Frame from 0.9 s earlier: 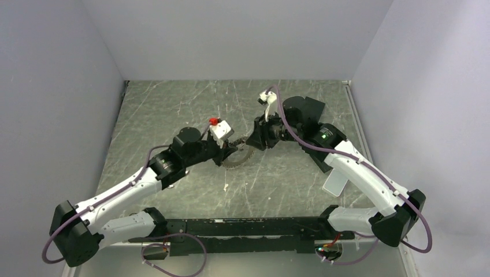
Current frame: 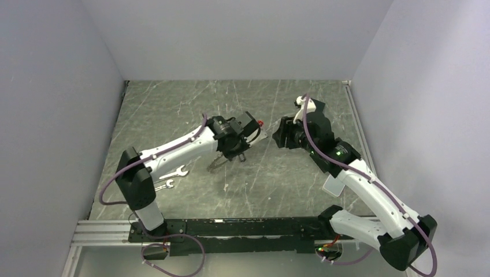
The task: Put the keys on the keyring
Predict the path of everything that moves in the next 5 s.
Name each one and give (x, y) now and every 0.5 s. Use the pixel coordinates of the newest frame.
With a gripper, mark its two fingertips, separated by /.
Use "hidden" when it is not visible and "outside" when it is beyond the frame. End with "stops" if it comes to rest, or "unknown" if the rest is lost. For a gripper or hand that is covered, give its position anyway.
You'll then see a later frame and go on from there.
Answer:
large metal keyring disc: (228, 156) (229, 164) (229, 172) (230, 180) (232, 178) (234, 176) (244, 175) (236, 175) (232, 175) stops
robot's left gripper: (229, 152)/(229, 153) (229, 157)/(229, 157) (230, 168)/(231, 168) (231, 169)/(231, 169) (231, 170)/(231, 170) (236, 167)/(236, 167) (242, 166)/(242, 166) (232, 164)/(234, 163) (211, 158)/(225, 155) (213, 171)/(225, 170) (226, 177)/(238, 177)
robot's right gripper: (274, 135)/(286, 133) (269, 145)/(284, 140) (246, 169)/(256, 160) (239, 169)/(248, 160) (245, 163)/(245, 163) (249, 153)/(250, 153) (253, 150)/(253, 150) (257, 142)/(265, 136) (256, 138)/(267, 132) (252, 149)/(263, 145) (264, 142)/(276, 139)

